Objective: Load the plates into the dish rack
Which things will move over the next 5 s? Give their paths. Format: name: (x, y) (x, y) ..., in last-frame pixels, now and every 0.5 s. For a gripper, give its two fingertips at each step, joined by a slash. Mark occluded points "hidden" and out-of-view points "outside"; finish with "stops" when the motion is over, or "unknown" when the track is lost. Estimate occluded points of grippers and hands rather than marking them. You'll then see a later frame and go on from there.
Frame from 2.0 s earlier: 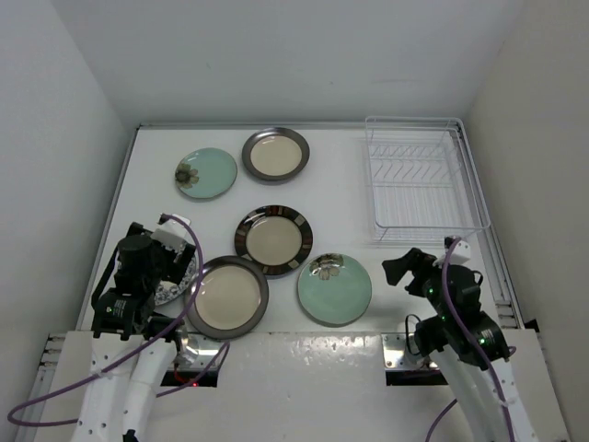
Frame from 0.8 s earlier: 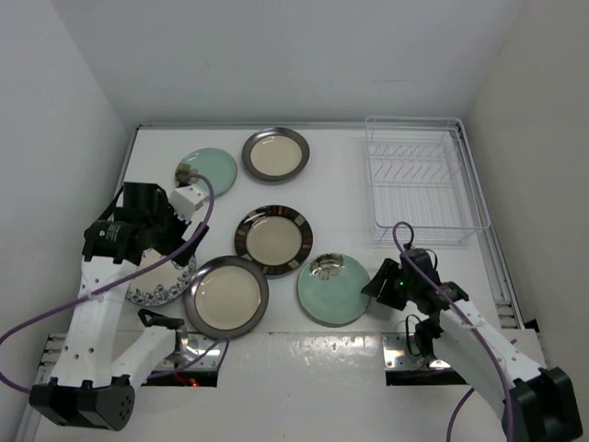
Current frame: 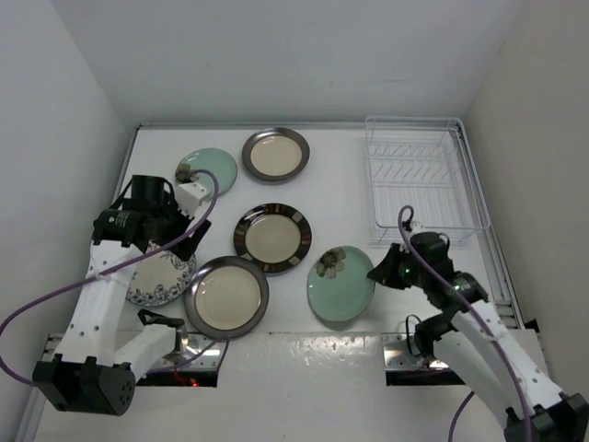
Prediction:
green plate with flower: (341, 284) (363, 179) (400, 126) (396, 132) (394, 138) (389, 143) (384, 149) stops
green plate with flower: (206, 173) (206, 173) (206, 173) (206, 173) (206, 173) (206, 173) (206, 173) (220, 179) (200, 172) (224, 179) (244, 182)
robot's left gripper: (167, 228)/(195, 248) (163, 208)/(192, 227) (183, 184)/(208, 200) (186, 173)/(211, 185) (185, 178)/(210, 188) (174, 171)/(201, 175) (172, 185)/(193, 182) (191, 180)/(191, 180) (178, 153)/(178, 153) (211, 153)/(211, 153) (230, 153)/(230, 153)
robot's right gripper: (369, 273)/(369, 273) (396, 162)/(396, 162) (424, 108)/(424, 108) (419, 108)/(419, 108) (416, 118)/(416, 118) (404, 130)/(404, 130) (383, 124)/(408, 121) (391, 118)/(421, 116) (333, 125)/(363, 109) (270, 165)/(289, 153) (262, 164)/(278, 156)

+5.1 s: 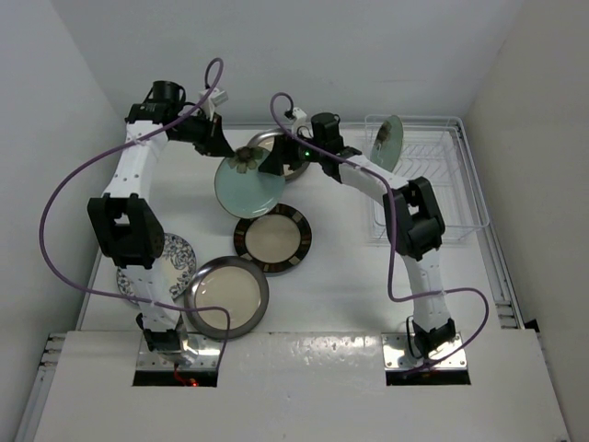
green plate with flower: (249, 182) (269, 171) (326, 138) (461, 72) (420, 131) (413, 132) (405, 142) (398, 150) (398, 149) (398, 149) hidden
robot's left gripper: (234, 153)/(234, 153) (238, 151)/(238, 151) (174, 117)/(202, 126) (160, 127)/(189, 133) (159, 144)/(188, 149) (157, 142)/(187, 148) (157, 142)/(187, 148) (158, 143)/(188, 150) (175, 189)/(195, 200) (218, 229)/(224, 250) (223, 257)/(225, 271)
robot's right gripper: (260, 168)/(273, 161) (262, 183)/(263, 182) (340, 118)/(344, 118) (472, 78)/(477, 79) (429, 137)/(433, 137) (423, 129)/(427, 130) (411, 146)/(414, 147) (400, 143)/(418, 145) (421, 113)/(456, 119) (359, 143)/(391, 134) (351, 163)/(382, 150)

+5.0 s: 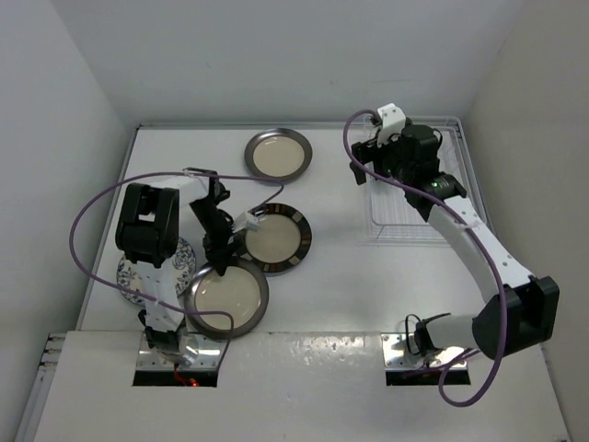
cream plate with gray rim: (226, 297) (227, 302) (235, 281) (270, 244) (274, 240) (284, 213) (361, 133) (439, 89) (430, 130) (415, 137) (407, 141)
robot's left gripper: (222, 261)/(224, 274) (221, 273)/(221, 273) (230, 248)/(231, 249) (263, 212)/(263, 213) (266, 210)/(266, 211) (266, 191)/(266, 193) (216, 128)/(235, 146) (214, 142)/(233, 158) (211, 150)/(231, 164) stops
robot's right gripper: (352, 163)/(383, 150) (353, 164)/(384, 151) (332, 172)/(359, 155) (299, 203)/(318, 192) (289, 221)/(303, 209) (291, 209)/(292, 209) (377, 104)/(378, 104) (481, 85)/(483, 85) (449, 127)/(451, 128) (432, 134)/(433, 134) (419, 135)/(427, 135)

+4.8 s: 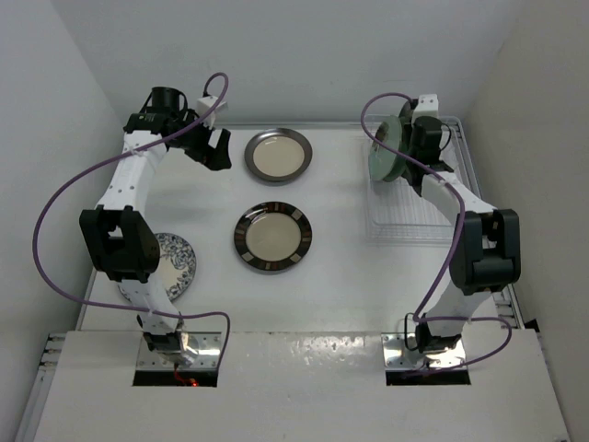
cream plate with gray rim: (278, 155) (278, 155) (278, 155) (278, 155) (275, 153) (279, 149) (355, 82) (473, 69) (449, 141) (426, 134) (417, 138)
robot's left gripper: (209, 150)/(230, 164) (211, 151)/(231, 166) (209, 164)/(231, 176) (198, 206)/(220, 216) (196, 199)/(218, 209) (195, 197)/(217, 206) (210, 185)/(230, 198) (220, 186)/(238, 200) stops
robot's right gripper: (424, 135)/(428, 135) (420, 131)/(435, 132) (360, 68)/(396, 67) (306, 164)/(326, 170) (301, 152)/(310, 160) (304, 155)/(304, 155) (377, 60)/(377, 60) (517, 60)/(517, 60) (476, 126)/(476, 126) (448, 118)/(448, 118) (436, 109)/(437, 109)

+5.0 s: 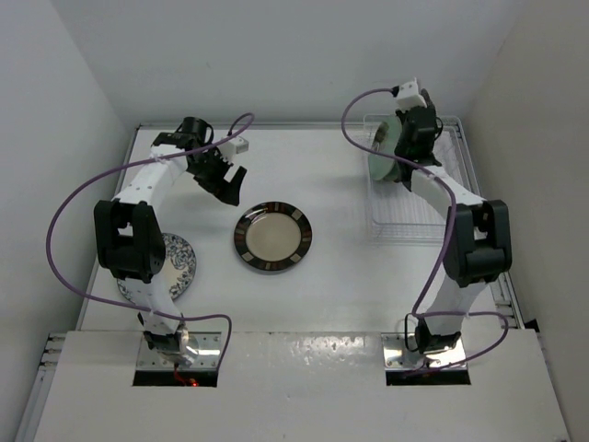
blue floral patterned plate: (156, 269) (156, 269) (156, 269) (156, 269) (157, 269) (159, 270) (164, 265) (201, 215) (249, 202) (269, 195) (435, 70)
robot's left gripper: (219, 188)/(238, 203) (219, 188)/(238, 203) (219, 189)/(238, 203) (180, 200)/(204, 212) (118, 245)/(149, 244) (122, 290)/(142, 285) (135, 269)/(136, 269) (168, 185)/(168, 185) (226, 171)/(226, 171) (221, 145)/(238, 164) (187, 146)/(213, 160)
robot's right gripper: (435, 109)/(435, 109) (428, 124)/(428, 124) (431, 131)/(451, 132) (431, 113)/(469, 111) (348, 164)/(376, 146) (334, 167)/(360, 147) (326, 165)/(351, 143) (268, 188)/(287, 168) (256, 180)/(269, 168) (285, 170)/(286, 170) (464, 58)/(466, 58)

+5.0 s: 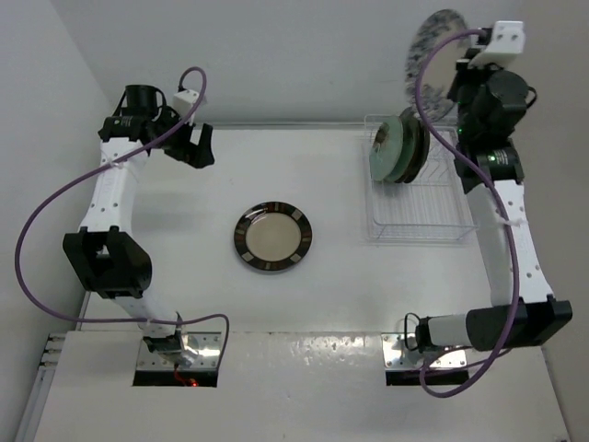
blue floral patterned plate: (439, 66) (456, 121) (447, 127) (434, 141) (429, 147) stops
cream plate with dark striped rim: (272, 236) (272, 236) (272, 236) (272, 236) (272, 236) (272, 236) (272, 236) (272, 236) (268, 237) (311, 154) (437, 77)
robot's left gripper: (187, 147)/(213, 160) (190, 156)/(214, 168) (189, 158)/(214, 169) (188, 158)/(213, 169) (188, 158)/(213, 169) (188, 158)/(213, 169) (214, 200)/(234, 221) (206, 209)/(228, 227) (206, 210)/(229, 226) (199, 206)/(223, 222) (199, 204)/(223, 219)
robot's right gripper: (465, 58)/(466, 58) (482, 102)/(483, 102) (469, 118)/(470, 118) (456, 128)/(458, 128) (443, 129)/(447, 129) (439, 124)/(458, 126) (382, 91)/(417, 88) (311, 217)/(332, 217) (300, 234)/(302, 234) (314, 186)/(314, 186) (479, 60)/(479, 60)

